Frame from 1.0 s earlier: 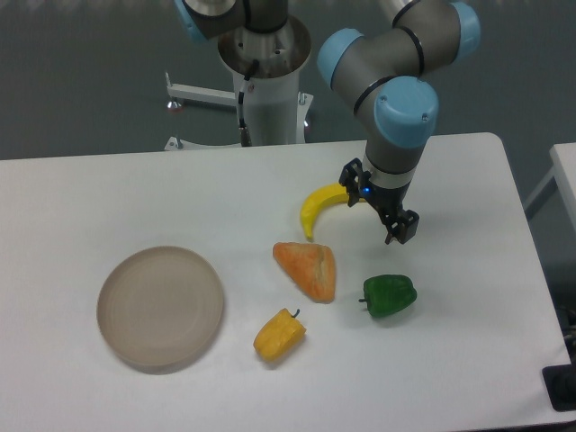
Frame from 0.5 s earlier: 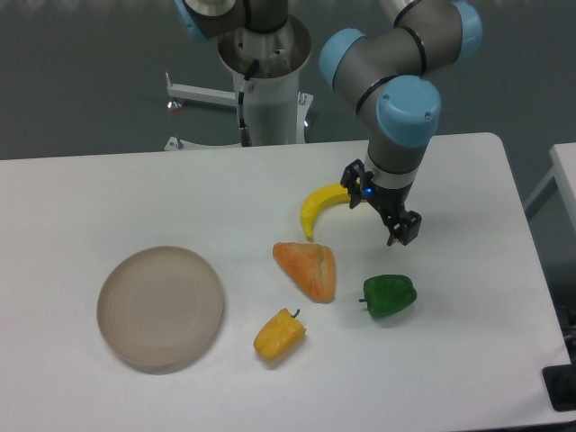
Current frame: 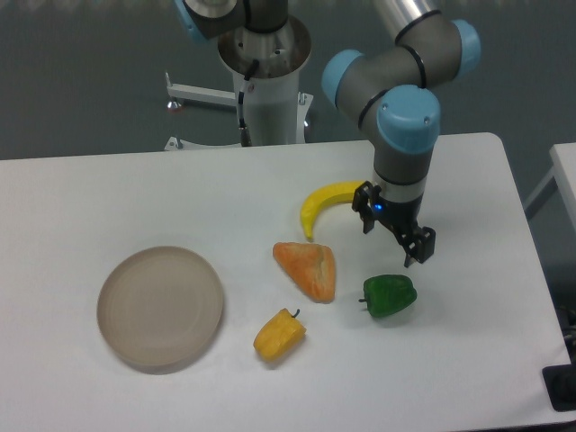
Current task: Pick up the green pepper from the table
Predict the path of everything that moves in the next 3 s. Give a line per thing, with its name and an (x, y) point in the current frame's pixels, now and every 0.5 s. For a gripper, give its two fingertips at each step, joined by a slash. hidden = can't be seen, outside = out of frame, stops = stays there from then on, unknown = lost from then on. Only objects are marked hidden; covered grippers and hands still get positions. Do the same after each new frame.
green bell pepper: (390, 295) (390, 295) (390, 295) (390, 294) (391, 285) (394, 250) (396, 231)
gripper: (408, 261)/(369, 231) (421, 298)/(384, 266) (411, 312)/(380, 276) (398, 316)/(370, 279) (399, 300)/(381, 275) (397, 260)/(382, 241) (409, 233)/(392, 215)

